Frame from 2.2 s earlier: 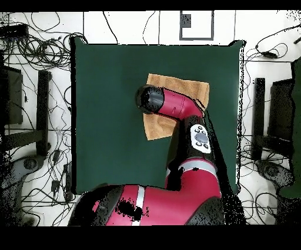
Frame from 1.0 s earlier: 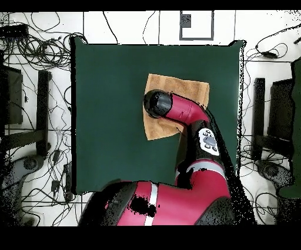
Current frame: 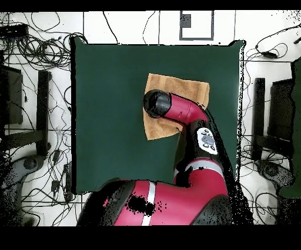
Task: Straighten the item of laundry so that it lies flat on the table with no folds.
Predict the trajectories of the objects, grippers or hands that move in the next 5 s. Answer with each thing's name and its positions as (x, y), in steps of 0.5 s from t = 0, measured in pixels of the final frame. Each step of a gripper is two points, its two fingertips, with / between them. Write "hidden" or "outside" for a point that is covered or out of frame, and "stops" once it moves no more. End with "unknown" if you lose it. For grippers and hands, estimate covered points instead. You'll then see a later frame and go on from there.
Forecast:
orange towel: (175, 108) (174, 107) (172, 107) (171, 107) (169, 107) (166, 106) (164, 106) stops
gripper: (152, 99)/(161, 99) (150, 99)/(159, 99) (146, 98)/(155, 98) (145, 98)/(154, 98) (144, 98)/(153, 98) (138, 98)/(147, 97) (131, 98)/(140, 97) (127, 97)/(136, 96) (126, 98)/(135, 98) (134, 102)/(143, 102) (141, 103)/(150, 103)

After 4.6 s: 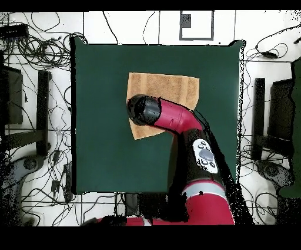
gripper: (137, 103)/(147, 102) (141, 105)/(151, 105) (138, 112)/(147, 111) (139, 117)/(149, 117) (146, 119)/(155, 120) (149, 119)/(157, 120) (150, 114)/(159, 115) stops

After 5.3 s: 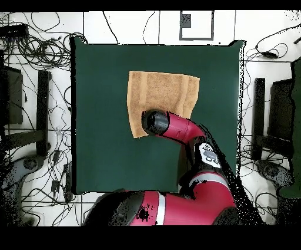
gripper: (150, 114)/(159, 115) (147, 116)/(156, 116) (144, 118)/(153, 117) (144, 118)/(153, 118) (144, 118)/(153, 118) (144, 118)/(153, 118) (142, 118)/(150, 117) (134, 117)/(143, 117) (132, 116)/(140, 116) (131, 116)/(140, 116) (139, 118)/(148, 118)

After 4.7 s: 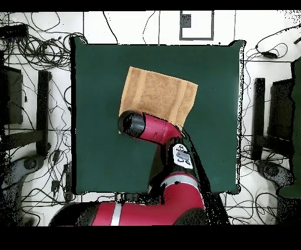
gripper: (132, 116)/(140, 116) (147, 118)/(156, 119) (163, 117)/(173, 118) (161, 119)/(171, 120) (159, 122)/(168, 123) (158, 122)/(168, 123) (158, 122)/(168, 123) (161, 123)/(170, 124) (168, 127)/(176, 128) stops

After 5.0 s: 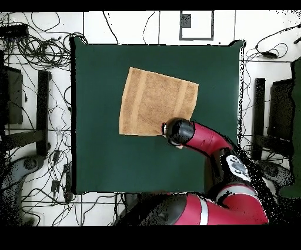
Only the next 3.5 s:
orange towel: (158, 107) (159, 107) (169, 109) stops
gripper: (168, 128)/(177, 128) (171, 127)/(180, 128) (192, 120)/(201, 120) (199, 117)/(208, 118) (203, 115)/(212, 116) (208, 110)/(218, 110) (209, 110)/(220, 110) (205, 107)/(215, 108)

